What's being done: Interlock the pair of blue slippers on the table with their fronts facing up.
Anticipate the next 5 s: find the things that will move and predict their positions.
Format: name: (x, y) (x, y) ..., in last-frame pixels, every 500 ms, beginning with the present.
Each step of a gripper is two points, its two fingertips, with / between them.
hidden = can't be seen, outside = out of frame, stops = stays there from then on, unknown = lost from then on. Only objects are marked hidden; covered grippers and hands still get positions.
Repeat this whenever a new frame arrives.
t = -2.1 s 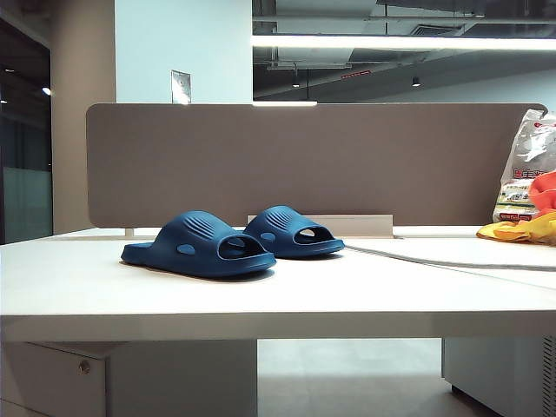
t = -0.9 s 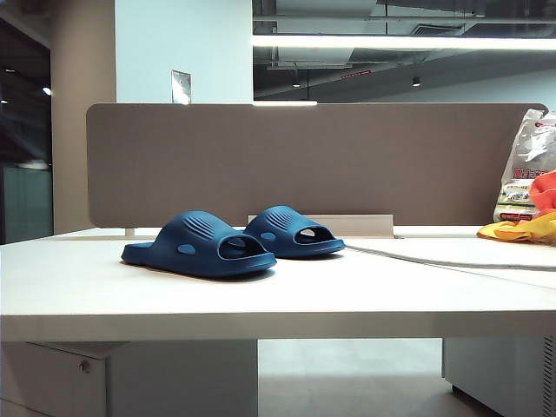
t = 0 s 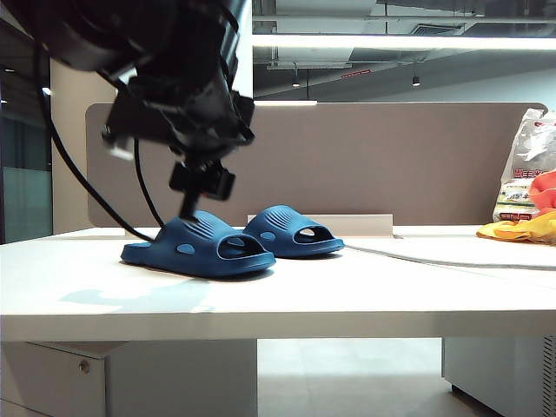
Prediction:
blue slipper: (200, 248) (200, 248) (200, 248) (200, 248) (226, 240) (215, 217) (169, 196) (145, 187) (122, 178) (93, 178) (92, 174)
blue slipper: (288, 234) (288, 234) (288, 234) (288, 234) (295, 233) stops
robot's left gripper: (222, 185)/(232, 152) (255, 222)/(249, 189) (237, 232)/(232, 201) (251, 249)/(243, 218) (241, 229)/(241, 227) (237, 212)/(238, 211) (165, 189)/(167, 189) (143, 206)/(144, 206) (114, 149)/(116, 149) (79, 161)/(81, 161) (83, 157)/(84, 157)

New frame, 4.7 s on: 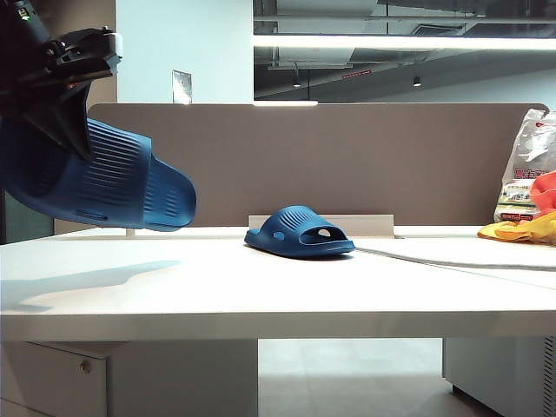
blue slipper: (91, 175) (93, 172) (95, 163) (91, 157) (83, 152) (76, 149) (79, 167) (80, 169) (81, 163) (85, 160) (86, 158)
robot's left gripper: (81, 158)/(83, 158) (83, 156)/(85, 156) (87, 150)/(88, 150) (94, 143)/(96, 143) (113, 133)/(115, 133) (55, 128)/(57, 126) (59, 157)/(60, 156) (62, 152)/(63, 151) (68, 143)/(69, 141) stops
robot's right gripper: outside (510, 47)/(538, 61) (402, 125)/(422, 155) (335, 148)/(345, 177) (322, 182)/(334, 210) (320, 179)/(333, 205) (310, 195)/(323, 220) (304, 202)/(317, 226) (311, 205)/(325, 228) (307, 206)/(319, 229) (310, 215)/(314, 222)

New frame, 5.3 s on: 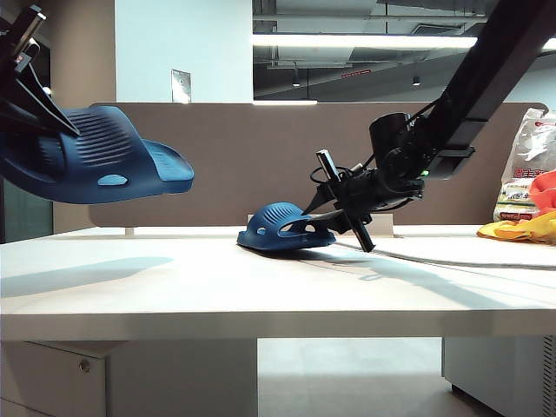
blue slipper: (285, 229) (284, 233) (286, 233) (287, 233) (290, 232) (288, 233) (286, 232) (286, 231) (285, 231) (284, 227) (288, 215)
robot's left gripper: (71, 138)/(72, 137) (72, 136)/(74, 134) (74, 131)/(75, 129) (73, 132)/(74, 131) (73, 132)/(74, 131) (73, 132)/(75, 130) (74, 131)/(75, 129) (74, 131)/(75, 129) (74, 131)/(75, 130) (71, 134)/(72, 133) (73, 150)/(74, 149)
robot's right gripper: (303, 213)/(306, 219) (315, 183)/(318, 190) (286, 191)/(297, 212) (286, 200)/(301, 226) (284, 213)/(295, 240) (289, 209)/(300, 236) (291, 200)/(302, 226) (292, 204)/(304, 229) (294, 214)/(299, 226) (294, 216)/(295, 218) (293, 186)/(294, 188)

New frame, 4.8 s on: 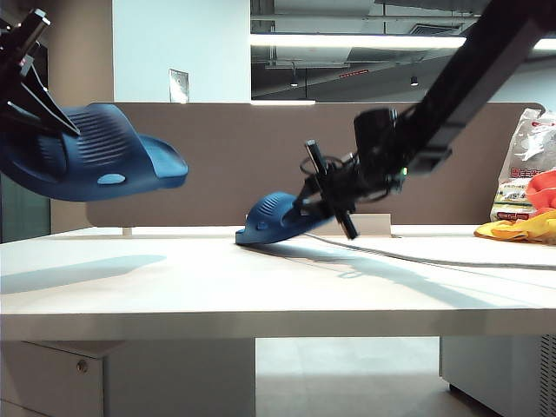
blue slipper: (83, 155) (85, 165) (59, 200) (87, 189) (142, 171) (157, 163) (164, 177) (170, 171) (181, 216) (184, 224) (191, 214)
blue slipper: (283, 220) (299, 204) (352, 188) (362, 123) (338, 95) (345, 114) (334, 114) (328, 136) (324, 177) (303, 198) (293, 201)
robot's left gripper: (72, 138)/(73, 137) (75, 149)/(76, 148) (49, 181)/(51, 180) (76, 159)/(77, 157) (113, 144)/(114, 142) (132, 133)/(133, 131) (135, 172)/(136, 170) (128, 153)/(129, 151) (146, 196)/(147, 195) (152, 203)/(153, 202) (167, 173)/(167, 171)
robot's right gripper: (294, 201)/(295, 203) (308, 173)/(310, 175) (355, 150)/(356, 151) (370, 81)/(372, 82) (367, 37)/(368, 39) (383, 56)/(384, 58) (376, 63)/(377, 65) (381, 110)/(382, 112) (375, 126)/(376, 128) (338, 173)/(339, 175) (321, 187)/(322, 188)

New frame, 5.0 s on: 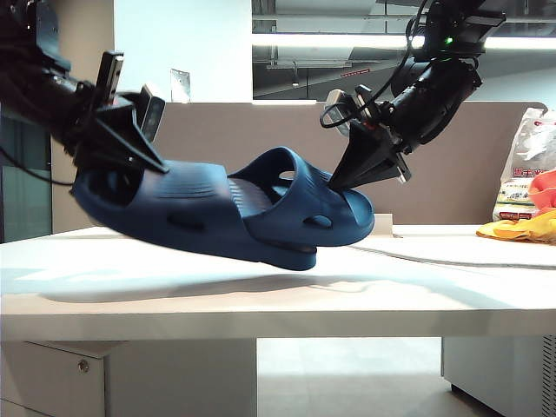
blue slipper: (191, 214) (193, 196) (202, 170) (202, 172) (198, 182) (202, 202) (208, 224) (202, 234) (180, 235) (164, 242) (160, 240)
blue slipper: (293, 202) (289, 189) (296, 151) (294, 151) (289, 165) (288, 183) (288, 202) (279, 210) (253, 210) (235, 214) (232, 211)
robot's left gripper: (167, 171)/(168, 169) (172, 144)/(172, 142) (170, 133)/(171, 131) (170, 143)/(171, 141) (167, 155)/(167, 154) (171, 169)/(174, 161) (175, 208)/(185, 193) (169, 217)/(187, 196) (133, 217)/(157, 190) (134, 227)/(169, 192) (105, 225)/(147, 200)
robot's right gripper: (321, 187)/(322, 189) (313, 179)/(334, 198) (302, 101)/(321, 128) (321, 121)/(351, 144) (345, 34)/(374, 50) outside outside outside outside outside outside

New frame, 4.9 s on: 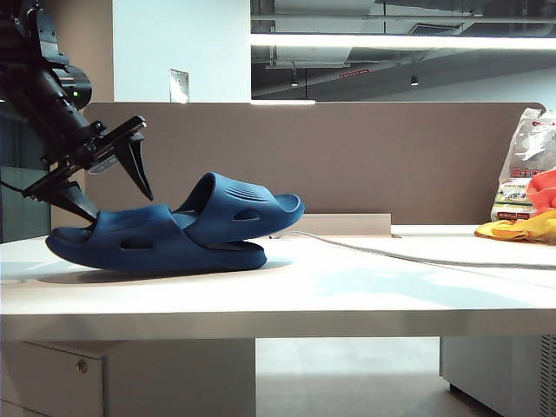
blue slipper: (156, 242) (179, 233) (175, 251) stops
blue slipper: (228, 212) (248, 209) (241, 217) stops
robot's left gripper: (108, 229)/(149, 202) (129, 205)/(167, 175) (109, 211)/(151, 187) (120, 20)/(133, 9) outside outside outside outside outside outside outside

